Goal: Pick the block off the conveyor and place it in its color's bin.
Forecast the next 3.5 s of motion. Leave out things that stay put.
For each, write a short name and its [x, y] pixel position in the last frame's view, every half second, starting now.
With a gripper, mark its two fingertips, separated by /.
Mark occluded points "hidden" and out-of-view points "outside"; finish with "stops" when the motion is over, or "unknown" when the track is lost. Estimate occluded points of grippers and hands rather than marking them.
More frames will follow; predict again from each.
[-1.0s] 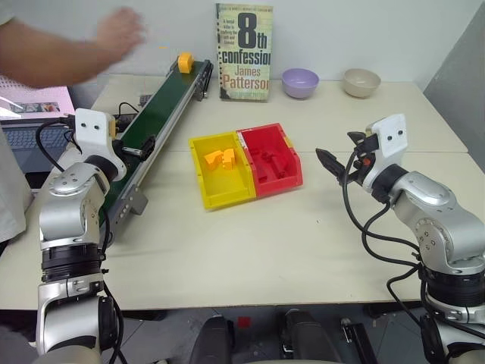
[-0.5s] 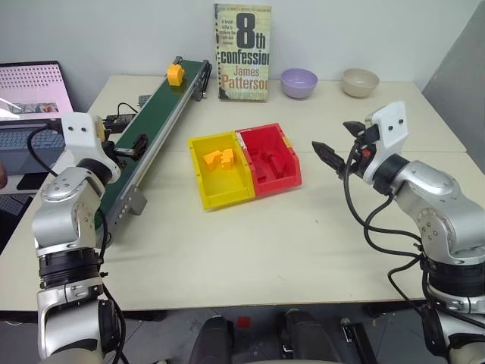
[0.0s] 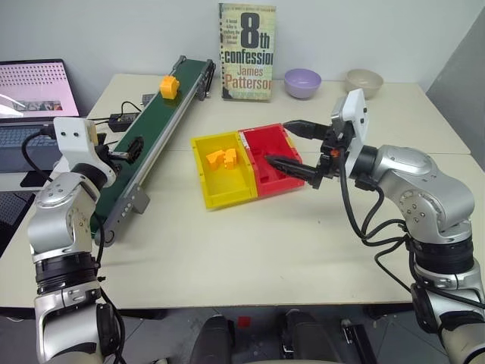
yellow toy block: [169, 87] [158, 102] [144, 121] [127, 142] [113, 162] [135, 148] [173, 162] [211, 175]
left gripper: [140, 138]/[105, 134] [138, 140]/[104, 136] [136, 145]/[102, 141] [138, 152]/[105, 148] [125, 153]/[106, 154] [149, 140]/[127, 137] [183, 146]/[160, 136] [216, 152]/[193, 134]
right gripper: [265, 157]/[283, 125] [261, 167]/[275, 132] [260, 169]/[274, 133] [260, 176]/[272, 138] [260, 176]/[273, 138] [274, 177]/[289, 140] [281, 184]/[297, 149] [287, 191]/[305, 158]

